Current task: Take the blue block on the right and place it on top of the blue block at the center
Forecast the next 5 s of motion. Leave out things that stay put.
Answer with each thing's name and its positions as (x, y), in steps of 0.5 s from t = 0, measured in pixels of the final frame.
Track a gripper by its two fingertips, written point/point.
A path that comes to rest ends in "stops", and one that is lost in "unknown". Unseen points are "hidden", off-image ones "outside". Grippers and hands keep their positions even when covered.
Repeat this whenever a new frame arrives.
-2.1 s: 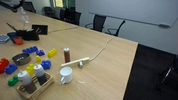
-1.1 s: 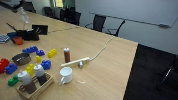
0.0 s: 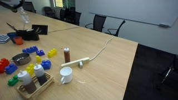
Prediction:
gripper: outside outside (15, 66)/(6, 59) (17, 65)/(7, 58) (21, 58)/(9, 55) (24, 55)/(14, 55) (25, 55)/(14, 55) (31, 58)/(20, 58) (34, 60)/(23, 59) (36, 59)/(25, 59) (44, 60)/(34, 61)

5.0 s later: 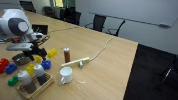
blue toy block: (46, 65) (46, 65) (46, 65) (46, 65) (45, 65) (45, 63) (43, 58) (42, 54) (41, 51) stops
gripper: (44, 60)/(34, 61) (51, 60)/(40, 61) (50, 60)/(40, 61) (49, 63)/(39, 63) (48, 64)/(39, 65) (48, 64)/(41, 64) (49, 58)/(41, 59) (43, 53)/(37, 52) (44, 50)/(39, 49) (44, 50)/(39, 49) (41, 50)/(36, 48)

